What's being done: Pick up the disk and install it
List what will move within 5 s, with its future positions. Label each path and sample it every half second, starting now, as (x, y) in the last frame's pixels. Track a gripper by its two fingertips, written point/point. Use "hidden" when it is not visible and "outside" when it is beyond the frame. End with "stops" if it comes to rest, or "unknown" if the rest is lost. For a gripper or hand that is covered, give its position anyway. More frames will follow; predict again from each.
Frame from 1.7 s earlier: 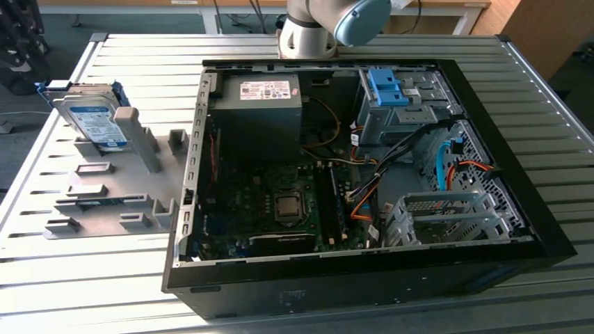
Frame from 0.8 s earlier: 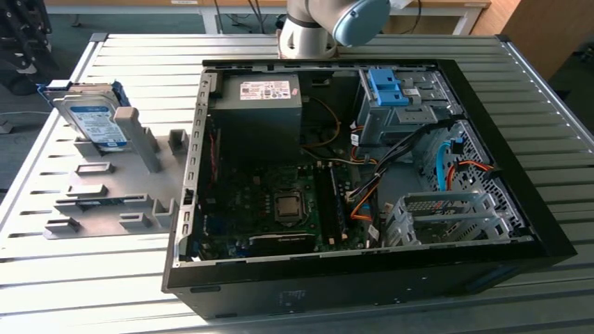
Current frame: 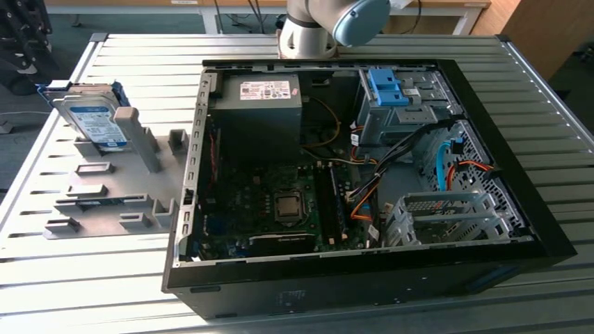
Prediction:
gripper: (58, 75)/(50, 88) (58, 76)/(50, 88) (60, 77)/(52, 89) (60, 78)/(53, 91) (60, 79)/(53, 91) (60, 79)/(53, 91) (60, 79)/(53, 91) (59, 80)/(53, 93) (64, 78)/(53, 99) (67, 83)/(57, 104) (70, 87)/(60, 108)

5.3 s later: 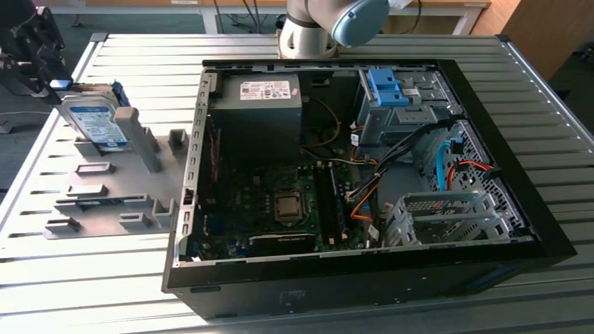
gripper: (70, 88)/(60, 108) (70, 88)/(60, 108) (71, 88)/(61, 109) (72, 90)/(62, 111) (75, 94)/(66, 115) (76, 97)/(67, 117) (76, 99)/(68, 116) stops

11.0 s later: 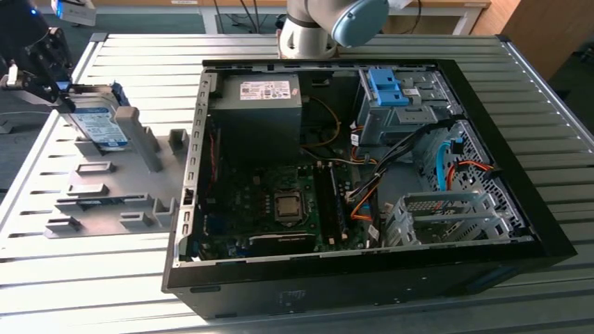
gripper: (77, 104)/(72, 116) (77, 104)/(72, 116) (75, 101)/(70, 113) (74, 99)/(68, 111) (73, 98)/(67, 110) stops

